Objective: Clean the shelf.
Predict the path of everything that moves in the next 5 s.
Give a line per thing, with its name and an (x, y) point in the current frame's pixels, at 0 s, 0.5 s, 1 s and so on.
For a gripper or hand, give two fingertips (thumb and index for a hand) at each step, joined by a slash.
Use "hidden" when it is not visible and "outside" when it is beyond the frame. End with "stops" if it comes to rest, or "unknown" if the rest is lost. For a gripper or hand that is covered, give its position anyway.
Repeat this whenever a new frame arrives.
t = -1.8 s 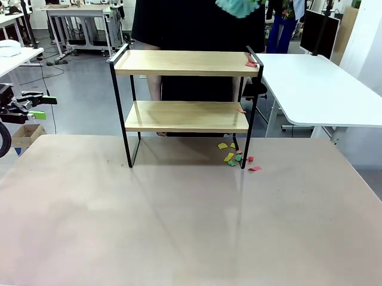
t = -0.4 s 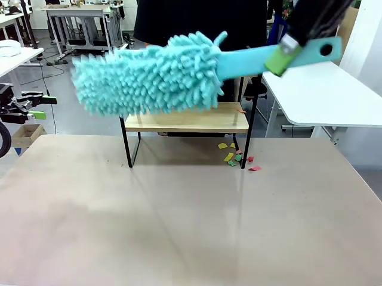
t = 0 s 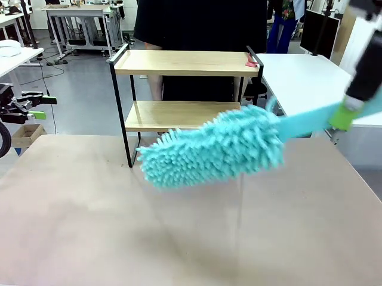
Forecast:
turquoise microfiber duster: (249, 142) (294, 189) (312, 209) (308, 201) (305, 193) (302, 186) (281, 141) (266, 125) (257, 130) (258, 135) (258, 134)
robot's left gripper: (47, 117)/(58, 101) (47, 117)/(58, 101) (47, 117)/(58, 101) (47, 117)/(58, 101) (47, 117)/(58, 101) (46, 102)/(59, 87) (64, 99)/(78, 84) (70, 124)/(80, 106) (77, 116)/(80, 100) (78, 116)/(81, 100) (89, 116)/(92, 100)
robot's right gripper: (336, 120)/(334, 121) outside outside outside outside outside (371, 126)/(372, 128) (349, 119)/(351, 121) (340, 133)/(344, 136) stops

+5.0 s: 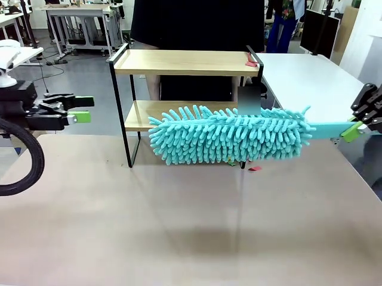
turquoise microfiber duster: (258, 134) (258, 134) (258, 134) (258, 134) (258, 134) (260, 134) (261, 135) (261, 135) (262, 136) (262, 136) (257, 115)
robot's left gripper: (89, 116)/(92, 100) (124, 130)/(127, 114) (148, 139)/(152, 123) (157, 141)/(166, 126) (171, 147)/(180, 130) (198, 152)/(202, 137) (206, 142)/(206, 139) stops
robot's right gripper: (341, 135)/(344, 138) (341, 135)/(344, 138) (341, 135)/(344, 138) (341, 135)/(344, 138) (341, 135)/(344, 139) (341, 135)/(345, 138) (342, 135)/(346, 138) (343, 136)/(346, 139) (339, 129)/(356, 144) (342, 110)/(363, 128) outside

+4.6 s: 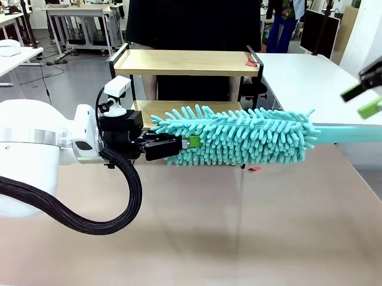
turquoise microfiber duster: (263, 136) (255, 110) (248, 83) (244, 67) hidden hidden hidden hidden (27, 71) (30, 73) (32, 74)
hand on the left: (162, 131)/(161, 135) (162, 131)/(161, 135) (162, 131)/(161, 135) (162, 131)/(161, 135) (162, 131)/(161, 135) (162, 131)/(161, 135) (163, 131)/(162, 135) (163, 131)/(162, 135) (164, 131)/(162, 135) (145, 126)/(142, 131) (127, 117)/(122, 123)
robot's left gripper: (205, 140)/(205, 136) (205, 140)/(206, 136) (203, 133)/(203, 129) (170, 18)/(168, 15) outside outside outside (10, 65)/(3, 63) (14, 77)/(8, 76) (19, 80)/(12, 79) (19, 80)/(12, 79)
robot's right gripper: (345, 100)/(366, 117) outside outside stops

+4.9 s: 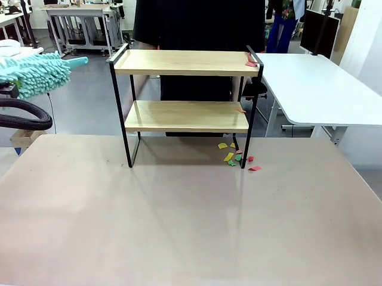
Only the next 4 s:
turquoise microfiber duster: (32, 74) (33, 74) (34, 75) (34, 75) (35, 77) (34, 81) (36, 89) (39, 100) (43, 110)
hand on the left: (131, 122)/(126, 127) (113, 98)/(108, 106) (94, 75)/(91, 85) (80, 56)/(77, 68) (74, 59)/(76, 69) (68, 61)/(75, 72) (66, 68)/(71, 76) (65, 77)/(64, 80) (64, 87)/(57, 84)
robot's left gripper: (19, 80)/(12, 79) (19, 80)/(12, 79) (19, 80)/(12, 79) (28, 84)/outside (35, 87)/(9, 84) outside outside stops

